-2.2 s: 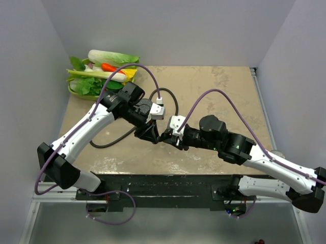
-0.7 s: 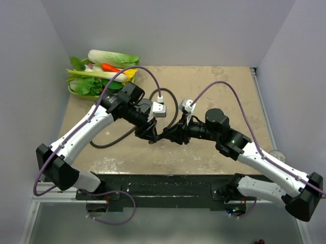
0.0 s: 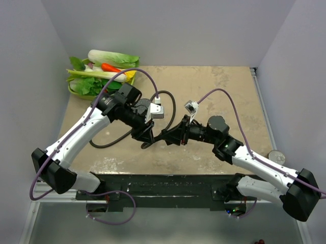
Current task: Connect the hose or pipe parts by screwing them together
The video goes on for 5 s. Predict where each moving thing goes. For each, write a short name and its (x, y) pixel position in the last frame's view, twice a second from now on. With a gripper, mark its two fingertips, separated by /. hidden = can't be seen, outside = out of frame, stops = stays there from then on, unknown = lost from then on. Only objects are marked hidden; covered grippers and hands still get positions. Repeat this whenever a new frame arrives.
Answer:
black T-shaped valve fitting: (165, 136) (166, 134) (166, 132) (168, 131) (169, 132) (169, 135) (169, 139) (169, 143) stops
robot's left gripper: (154, 138)/(154, 142) (155, 134)/(155, 138) (155, 132)/(154, 137) (158, 132)/(158, 137) (159, 132)/(159, 137) (160, 135)/(160, 140) (160, 138)/(160, 143) (161, 143)/(159, 149) stops
robot's right gripper: (161, 137)/(162, 135) (162, 133)/(163, 132) (162, 131)/(162, 130) (164, 129)/(164, 129) (166, 130)/(167, 129) (166, 135)/(167, 132) (167, 138)/(168, 135) (170, 146)/(170, 140) (168, 148)/(167, 143) stops

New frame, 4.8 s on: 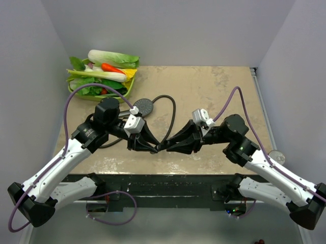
black T-shaped valve fitting: (168, 144) (166, 142) (166, 138) (165, 134) (166, 130) (165, 127) (164, 128) (162, 130) (161, 131) stops
robot's left gripper: (161, 145)/(159, 150) (160, 143)/(159, 149) (160, 139)/(159, 144) (159, 134)/(159, 139) (158, 130)/(159, 135) (156, 127)/(157, 132) (154, 126)/(155, 132) (152, 128)/(153, 133) (150, 128)/(151, 134) (151, 133)/(152, 138) (153, 135)/(154, 140)
robot's right gripper: (166, 148)/(165, 142) (165, 146)/(164, 140) (164, 141)/(164, 136) (163, 136)/(164, 132) (162, 131)/(164, 128) (160, 127)/(162, 126) (160, 127)/(163, 128) (158, 128)/(160, 131) (157, 129)/(158, 133) (159, 122)/(162, 134) (173, 125)/(182, 119)

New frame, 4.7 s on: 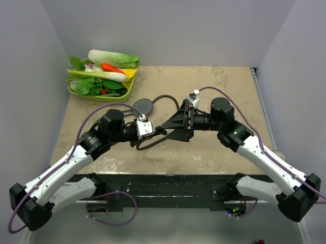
black T-shaped valve fitting: (160, 131) (162, 134) (163, 137) (163, 137) (163, 138) (163, 139) (166, 142) (169, 145) (169, 142) (169, 139) (169, 137)
robot's left gripper: (151, 132)/(152, 137) (155, 136)/(156, 141) (157, 138)/(157, 144) (158, 139)/(158, 144) (158, 139)/(158, 144) (157, 140)/(157, 146) (157, 141)/(156, 147) (157, 141)/(156, 147) (156, 137)/(155, 142) (156, 135)/(155, 140) (157, 133)/(156, 139)
robot's right gripper: (162, 126)/(166, 136) (187, 126)/(187, 125) (173, 128)/(173, 127) (156, 137)/(156, 137) (156, 141)/(156, 140) (154, 136)/(154, 136) (159, 137)/(159, 137) (171, 128)/(179, 105) (189, 131)/(196, 106) (175, 146)/(174, 120) (168, 145)/(166, 129)

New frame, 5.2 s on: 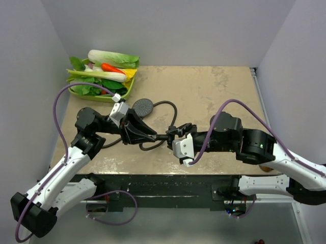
black T-shaped valve fitting: (169, 137) (167, 139) (163, 141) (164, 135) (164, 135) (165, 140) (166, 139) (165, 137) (162, 137) stops
robot's left gripper: (157, 133)/(155, 139) (155, 134)/(154, 140) (153, 137)/(152, 143) (153, 135)/(152, 141) (153, 136)/(151, 142) (153, 139)/(151, 145) (153, 134)/(152, 140) (153, 134)/(152, 140) (154, 127)/(150, 146) (156, 130)/(153, 150) (160, 132)/(155, 152)
robot's right gripper: (167, 144)/(166, 131) (163, 142)/(162, 135) (157, 142)/(158, 120) (156, 137)/(159, 116) (161, 136)/(165, 113) (173, 153)/(172, 125) (170, 154)/(171, 132) (162, 138)/(163, 133) (160, 142)/(161, 136) (162, 135)/(162, 129) (163, 140)/(162, 134)

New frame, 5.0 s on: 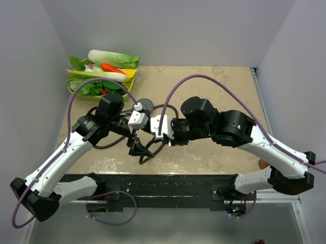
robot's left gripper: (161, 135)/(155, 155) (159, 139)/(157, 149) (159, 140)/(157, 147) (159, 139)/(157, 147) (159, 138)/(156, 149) (158, 140)/(157, 145) (157, 138)/(156, 143) (156, 139)/(155, 144) (156, 138)/(155, 143) (156, 135)/(155, 140) (157, 133)/(156, 138)
robot's right gripper: (163, 139)/(163, 133) (162, 139)/(162, 133) (161, 140)/(160, 134) (161, 140)/(161, 134) (161, 139)/(161, 133) (160, 139)/(160, 133) (163, 134)/(164, 126) (172, 120)/(172, 119) (168, 128)/(168, 128) (169, 137)/(169, 136) (167, 137)/(167, 137)

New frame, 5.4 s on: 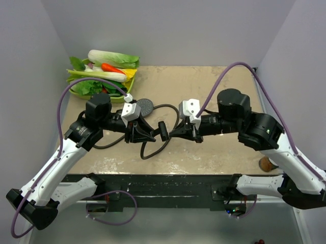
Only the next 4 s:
robot's right gripper: (170, 134)/(170, 133) (169, 133)/(169, 133) (164, 137)/(164, 137) (157, 132)/(157, 132) (153, 127)/(153, 127) (154, 123)/(154, 123) (163, 128)/(163, 128) (166, 132)/(166, 131) (165, 138)/(165, 138)

